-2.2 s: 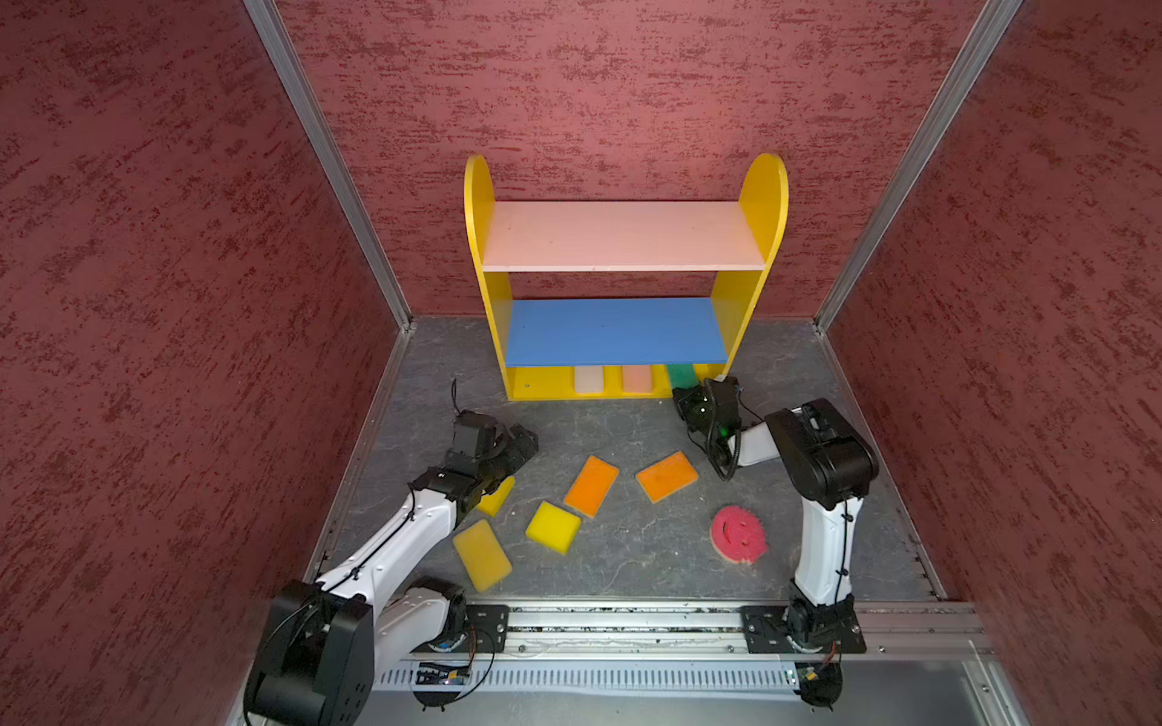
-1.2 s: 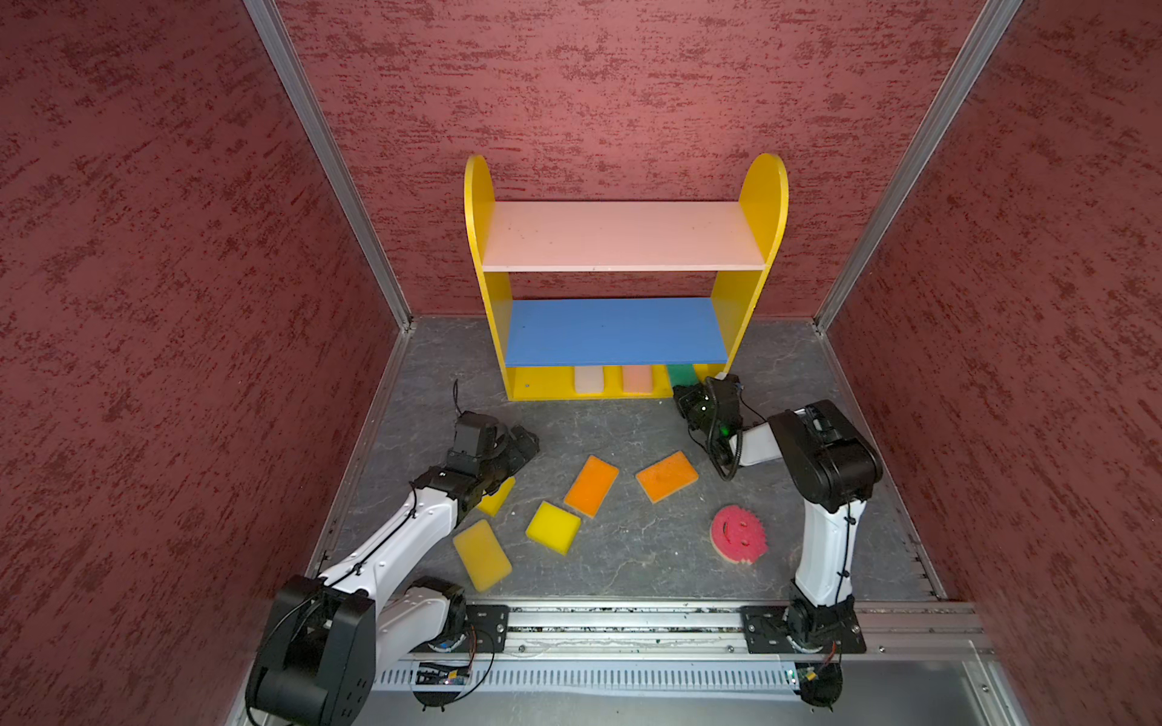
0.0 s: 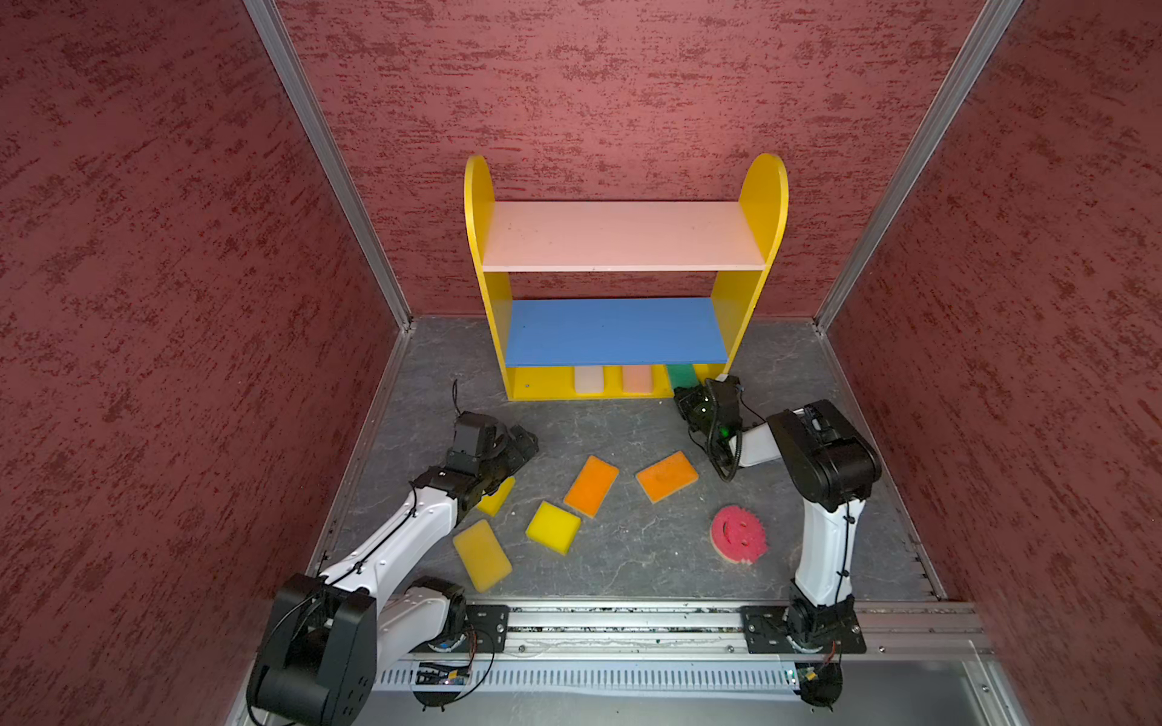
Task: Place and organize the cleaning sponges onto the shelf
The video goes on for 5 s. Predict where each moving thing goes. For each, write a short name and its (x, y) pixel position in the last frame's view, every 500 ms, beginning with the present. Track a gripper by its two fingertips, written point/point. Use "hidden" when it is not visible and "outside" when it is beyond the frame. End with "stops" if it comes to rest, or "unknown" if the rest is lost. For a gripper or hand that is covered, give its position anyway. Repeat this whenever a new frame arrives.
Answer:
orange sponge: (666, 477) (666, 477) (666, 477) (666, 477) (666, 477) (666, 477) (665, 474) (654, 465) (648, 449) (638, 423) (627, 406)
robot's left gripper: (506, 466)/(536, 439) (506, 466)/(536, 438) (505, 464)/(535, 437) (505, 465)/(534, 437) (503, 462)/(532, 435) (527, 465)/(560, 444) (537, 466)/(572, 446) (546, 451)/(581, 430) (561, 442)/(594, 424) (576, 440)/(608, 424) (597, 427)/(626, 417)
robot's right gripper: (678, 389)/(678, 389) (678, 394)/(678, 394) (676, 390)/(676, 390) (676, 395)/(676, 395) (723, 400)/(723, 400) (698, 447)/(710, 454) (671, 494)/(688, 505) (659, 460)/(670, 468) (663, 450)/(663, 450) (645, 404)/(645, 404) (636, 398)/(636, 398)

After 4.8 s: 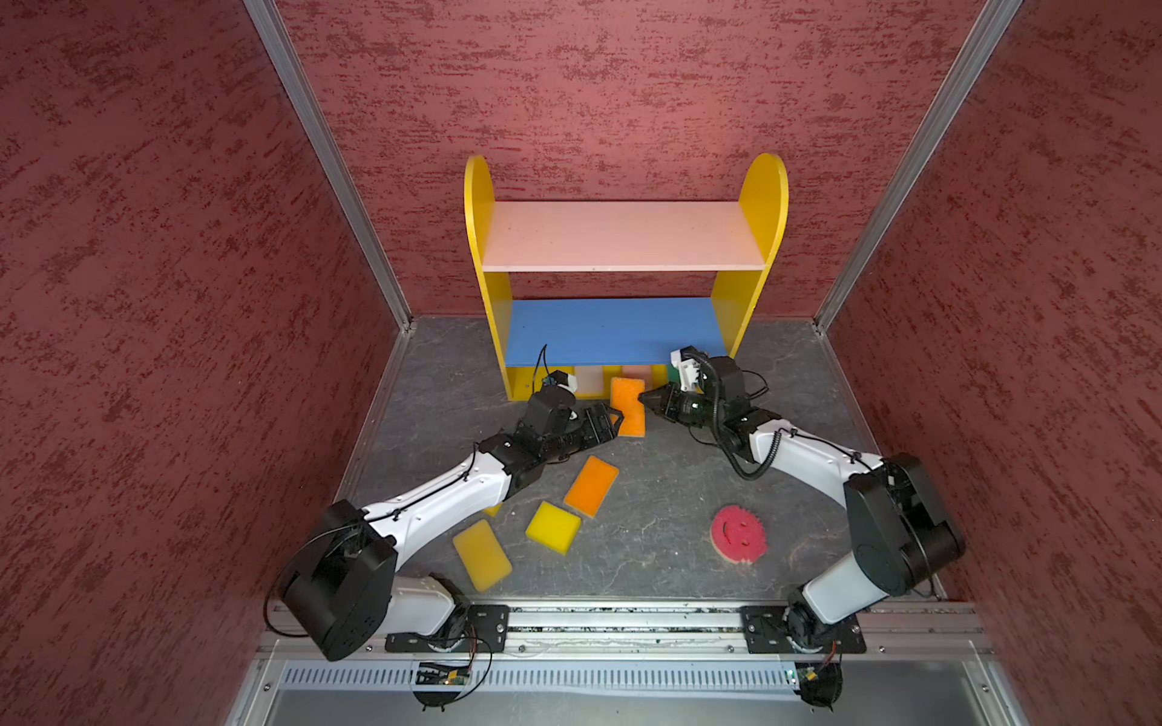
orange sponge: (628, 407) (626, 403) (625, 392) (585, 371) (575, 362) (575, 336) (579, 334) stops
robot's left gripper: (591, 428)/(622, 416) (611, 421)/(634, 414) (623, 411)/(624, 411) (582, 390)/(582, 389) (573, 383)/(574, 382) (521, 388)/(543, 373) (487, 414)/(513, 396) (487, 426)/(513, 406) stops
robot's right gripper: (638, 398)/(638, 398) (637, 393)/(637, 393) (631, 383)/(637, 387) (600, 389)/(608, 397) (591, 377)/(592, 378) (588, 348)/(589, 349) (586, 350)/(587, 351) (589, 350)/(590, 350) (590, 350)/(591, 350) (591, 346)/(599, 351) (599, 345)/(612, 354)

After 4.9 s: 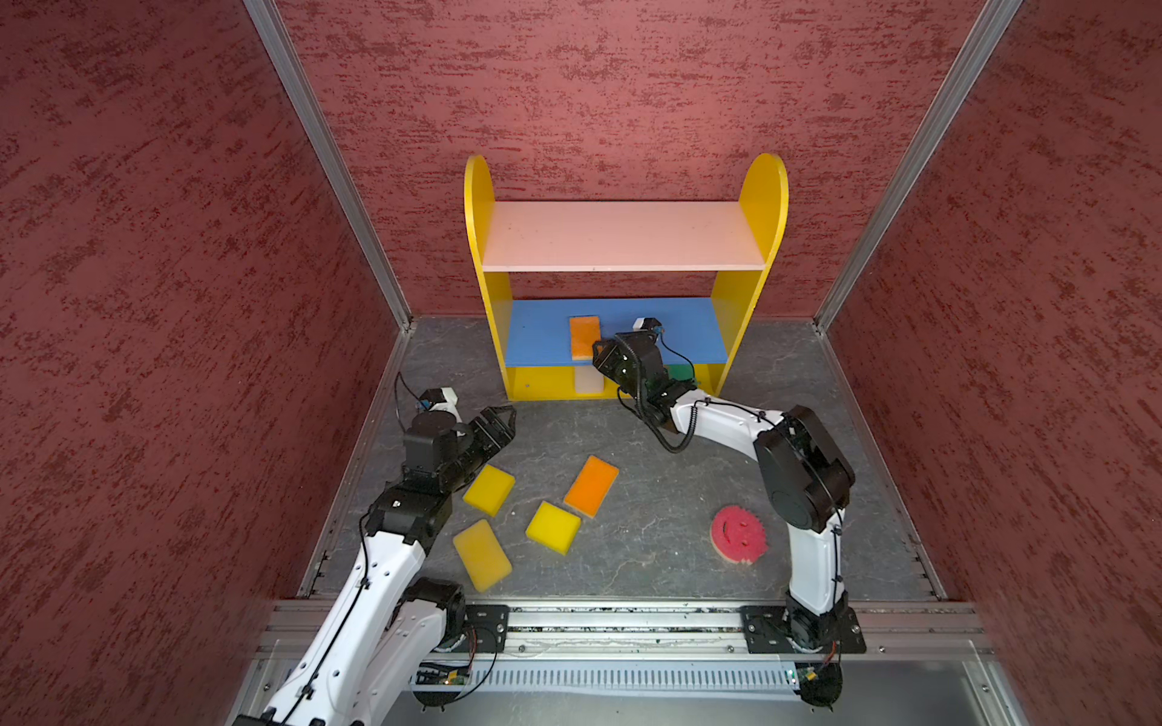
orange sponge: (590, 486) (590, 486) (590, 486) (586, 485) (589, 471) (589, 430) (587, 418) (581, 403) (572, 392) (570, 392) (607, 369)
robot's left gripper: (489, 431)/(514, 410) (491, 431)/(515, 411) (512, 440)/(538, 423) (542, 464)/(567, 452) (555, 468)/(578, 457) (562, 437)/(590, 424) (573, 421)/(583, 416) (573, 402)/(575, 401) (558, 390)/(560, 389) (553, 392)/(563, 385) (502, 398)/(523, 383)
robot's right gripper: (597, 344)/(610, 353) (612, 356)/(622, 362) (607, 436)/(626, 439) (596, 487)/(613, 492) (598, 471)/(598, 471) (600, 425)/(600, 425) (598, 420)/(598, 420) (589, 403)/(598, 409) (581, 413)/(586, 421) (580, 414)/(580, 414) (627, 363)/(627, 363)

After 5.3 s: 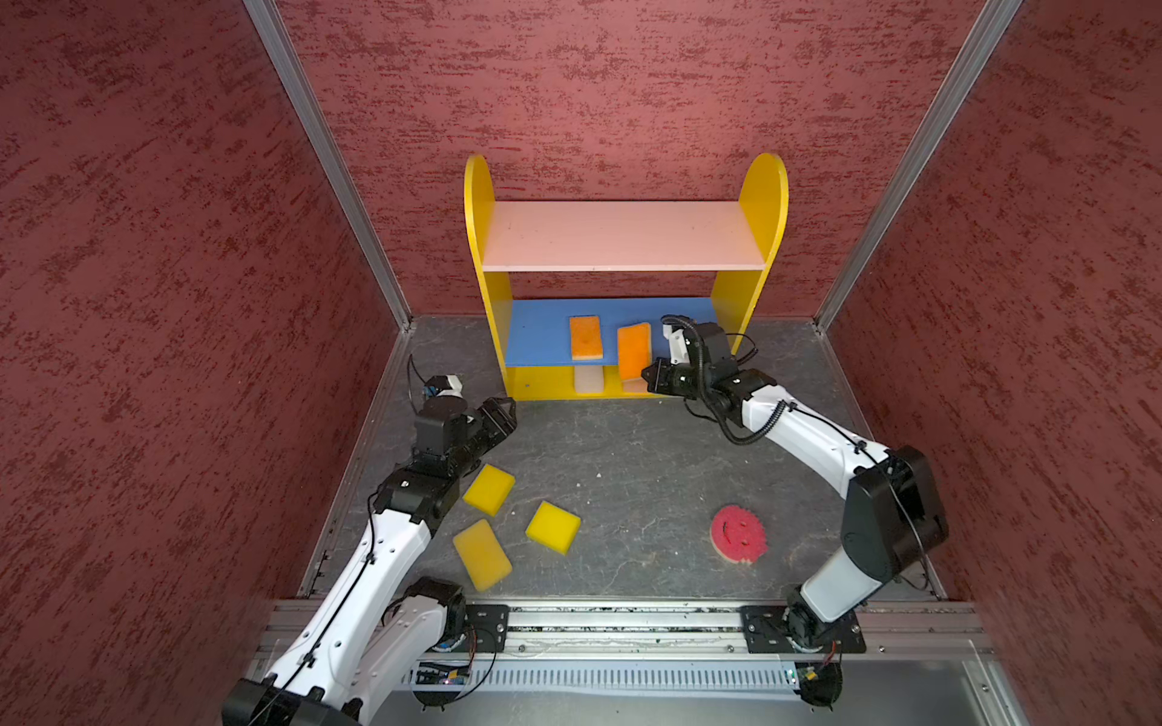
robot's right gripper: (643, 373)/(643, 373) (646, 354)/(646, 354) (643, 349)/(643, 349) (641, 351)/(645, 352) (645, 348)/(656, 352) (646, 344)/(652, 345) stops

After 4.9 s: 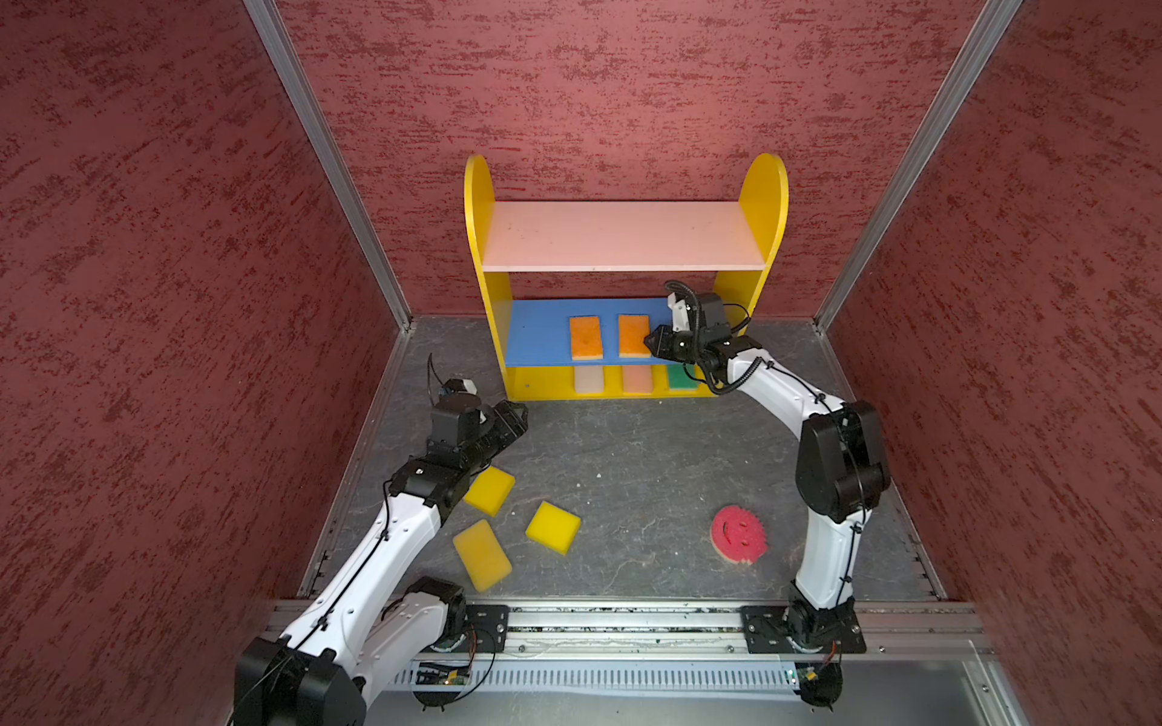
yellow square sponge: (554, 526) (554, 526) (554, 526) (554, 526) (554, 526) (554, 526) (554, 526) (552, 527) (550, 529) (558, 503) (593, 432)
robot's left gripper: (504, 426)/(526, 408) (499, 426)/(521, 409) (503, 425)/(514, 416) (503, 427)/(514, 418) (498, 426)/(510, 416) (498, 426)/(510, 416) (495, 429)/(508, 418) (468, 457)/(500, 426) (459, 460)/(489, 426) (461, 459)/(490, 426) (471, 454)/(499, 422)
robot's right gripper: (646, 339)/(655, 341) (649, 338)/(662, 340) (623, 361)/(623, 361) (589, 364)/(589, 364) (581, 359)/(581, 359) (579, 358)/(579, 358) (576, 389)/(576, 389) (564, 494)/(578, 482) (561, 538)/(573, 525) (559, 523)/(559, 523) (612, 430)/(612, 430)

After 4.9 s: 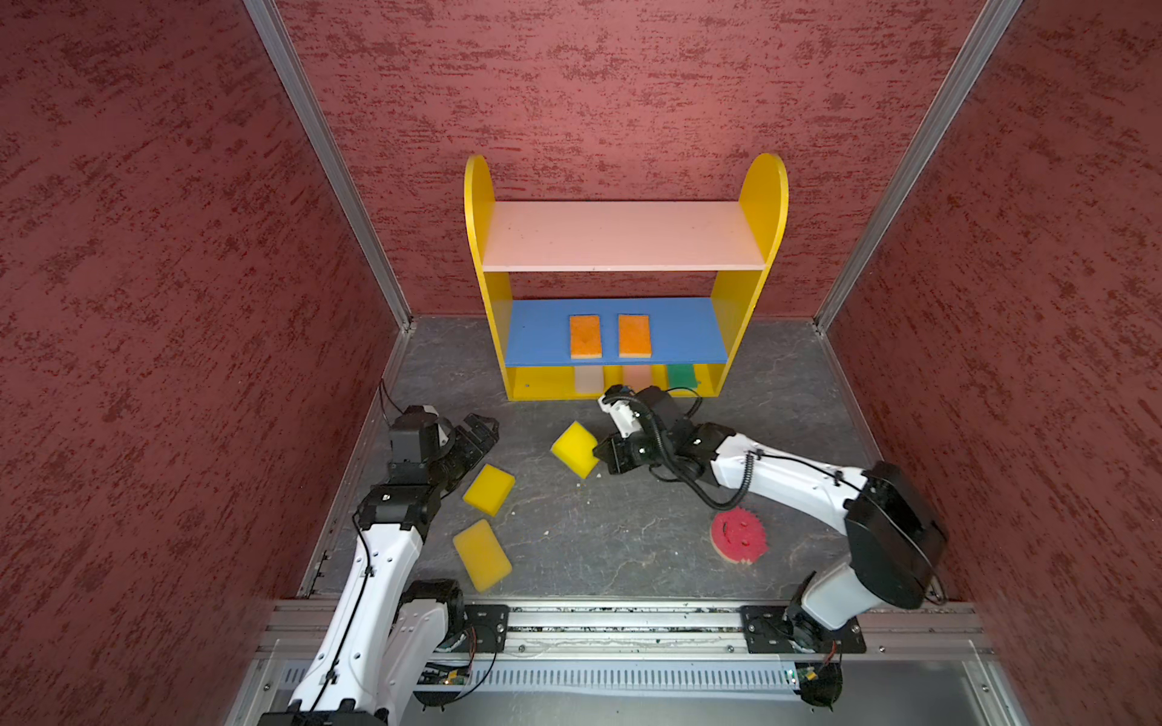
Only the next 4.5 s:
yellow square sponge: (577, 450) (654, 358) (679, 333) stops
robot's left gripper: (469, 455)/(496, 423) (480, 446)/(507, 417) (484, 452)/(511, 422) (489, 452)/(517, 423) stops
robot's right gripper: (594, 454)/(594, 454) (667, 367)/(667, 367) (693, 339)/(693, 339) stops

